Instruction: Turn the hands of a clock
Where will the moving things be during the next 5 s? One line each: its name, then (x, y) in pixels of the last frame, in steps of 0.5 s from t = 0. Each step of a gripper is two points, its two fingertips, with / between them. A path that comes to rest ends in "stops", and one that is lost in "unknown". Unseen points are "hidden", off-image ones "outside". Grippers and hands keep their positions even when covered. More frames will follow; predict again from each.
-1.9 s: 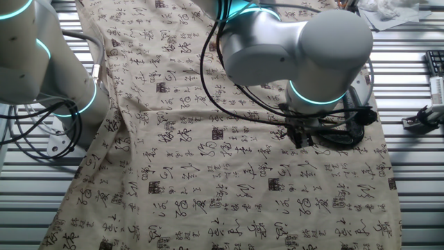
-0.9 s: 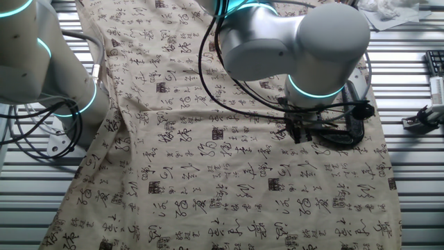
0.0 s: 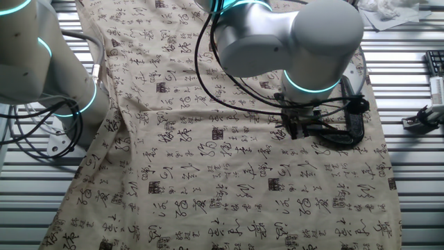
black clock hand: (306, 123) (305, 122) (305, 121) (305, 120) (305, 119) (305, 117) (305, 116) stops
gripper: (289, 127)/(289, 127) (288, 124)/(288, 124) (286, 123)/(286, 123) (285, 120)/(285, 120) (284, 118)/(284, 118) (283, 116)/(283, 116) (283, 114)/(283, 114) (283, 111)/(283, 111) (284, 109)/(284, 109) stops

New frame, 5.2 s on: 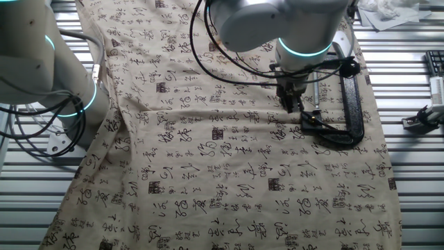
gripper: (284, 105)/(284, 105) (287, 105)/(287, 105) (287, 102)/(287, 102) (288, 101)/(288, 101) (289, 100)/(289, 100) (290, 99)/(290, 99) (291, 98)/(291, 98) (293, 98)/(293, 98) (295, 97)/(295, 97) (298, 97)/(298, 97) (300, 96)/(300, 96)

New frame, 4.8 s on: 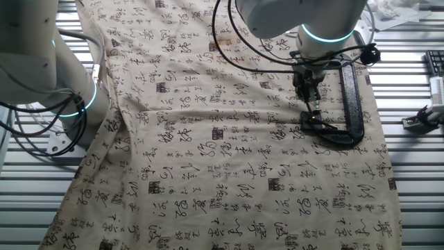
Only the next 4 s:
gripper: (299, 96)/(299, 96) (302, 95)/(302, 95) (304, 95)/(304, 95) (306, 94)/(306, 94) (307, 94)/(307, 94) (304, 93)/(304, 93) (292, 94)/(292, 94) (289, 89)/(289, 89) (288, 89)/(288, 89)

